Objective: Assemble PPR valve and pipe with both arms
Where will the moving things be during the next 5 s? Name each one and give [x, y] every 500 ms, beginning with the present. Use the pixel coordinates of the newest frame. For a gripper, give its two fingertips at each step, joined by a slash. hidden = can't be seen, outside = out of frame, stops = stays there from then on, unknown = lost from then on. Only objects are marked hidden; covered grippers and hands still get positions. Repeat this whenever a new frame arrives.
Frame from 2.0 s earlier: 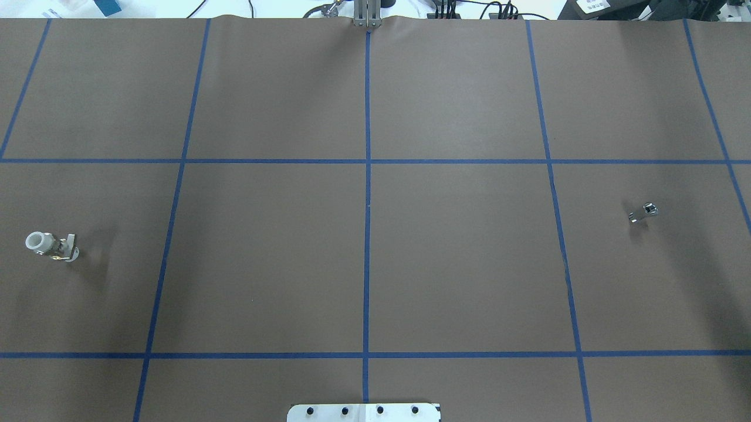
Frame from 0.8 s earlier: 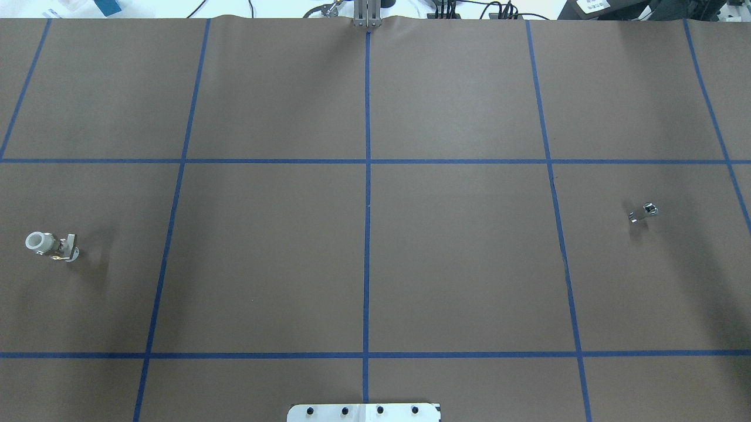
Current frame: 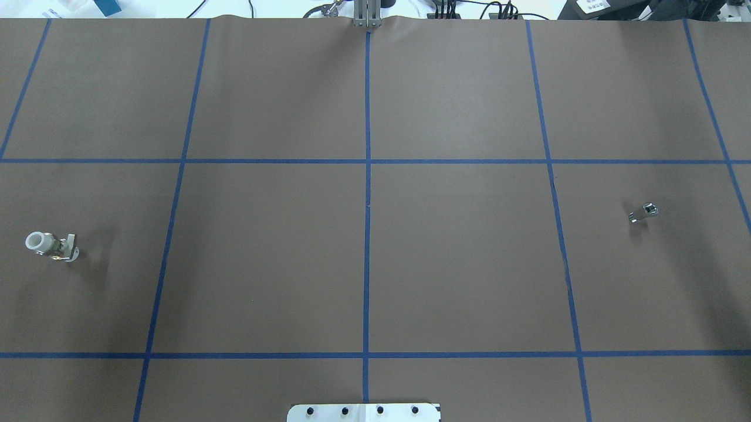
white PPR valve with brass body: [53, 246] [53, 246] [53, 246] [53, 246] [53, 246] [53, 246] [55, 245] [60, 243] [143, 215] [268, 195] [339, 183]
robot's left gripper: outside outside outside [7, 217]/[48, 227] [14, 230]/[55, 239] [15, 239]/[58, 246] [27, 239]/[58, 244] [40, 236]/[57, 239] [107, 199]/[126, 198] [278, 190]/[297, 185] [357, 175]/[375, 170]

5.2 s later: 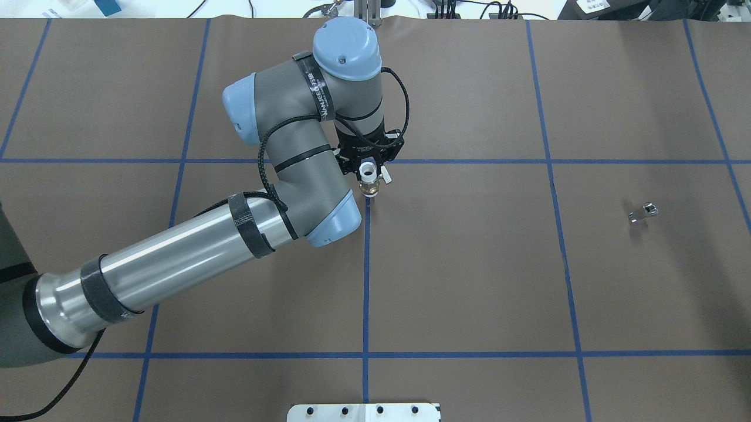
robot's left gripper: [359, 176]/[376, 171] [362, 178]/[379, 174] [360, 180]/[377, 175] [357, 180]/[374, 176] [356, 180]/[373, 176] [355, 181]/[375, 176] [355, 180]/[378, 174] [316, 175]/[364, 162] [235, 190]/[284, 185] [178, 217]/[227, 212] [173, 218]/[221, 212]
robot's right gripper: outside outside outside outside outside outside outside outside [668, 207]/[707, 212] [603, 201]/[642, 210] [618, 203]/[656, 213]

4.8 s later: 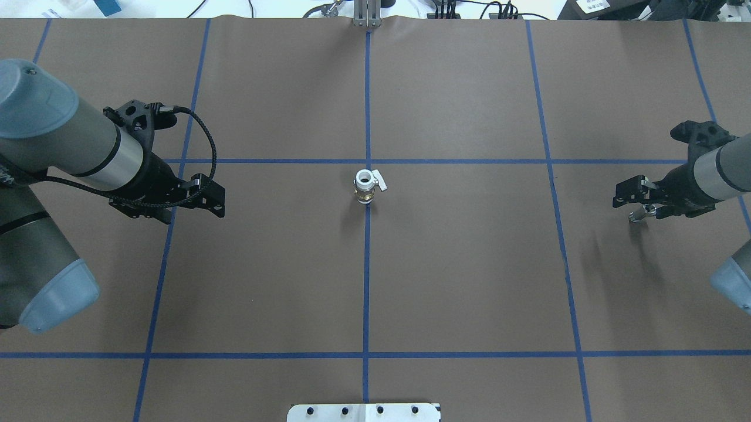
small chrome pipe fitting: [643, 213] [643, 213] [643, 213] [632, 201] [616, 185] [601, 169] [518, 163] [429, 158] [385, 157] [374, 160] [371, 164]
robot's left gripper: [173, 218]/[221, 212] [173, 218]/[222, 211] [173, 218]/[222, 211] [174, 218]/[223, 211] [170, 216]/[219, 209] [88, 208]/[137, 207] [0, 199]/[50, 200] outside/[36, 199] stops
robot's right gripper: [609, 202]/[648, 212] [621, 204]/[658, 215] [617, 201]/[651, 211] [623, 204]/[649, 211] [632, 199]/[645, 203] [593, 163]/[606, 169] [495, 146]/[509, 153] [405, 149]/[418, 157] [374, 150]/[387, 158] [365, 156]/[378, 164] [362, 162]/[375, 170]

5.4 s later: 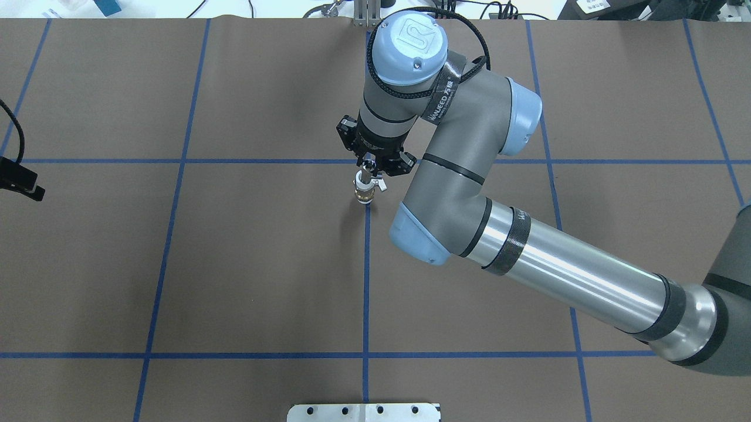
robot's right gripper: [360, 164]/[374, 172] [360, 163]/[373, 171] [361, 159]/[374, 168] [360, 158]/[374, 166] [359, 161]/[372, 169] [358, 163]/[372, 171] [358, 163]/[371, 171] [358, 163]/[371, 171] [358, 162]/[372, 171] [349, 157]/[380, 175] [345, 149]/[385, 173]

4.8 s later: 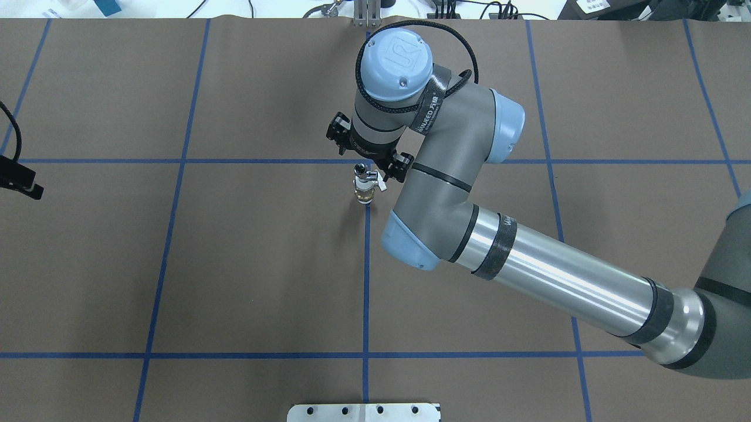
robot's left gripper: outside/[39, 194] outside/[33, 192] outside outside outside outside outside outside outside stops
robot's right gripper: [343, 152]/[383, 176] [390, 146]/[431, 172] [538, 149]/[584, 165] [702, 160]/[750, 163] outside outside outside outside outside outside outside

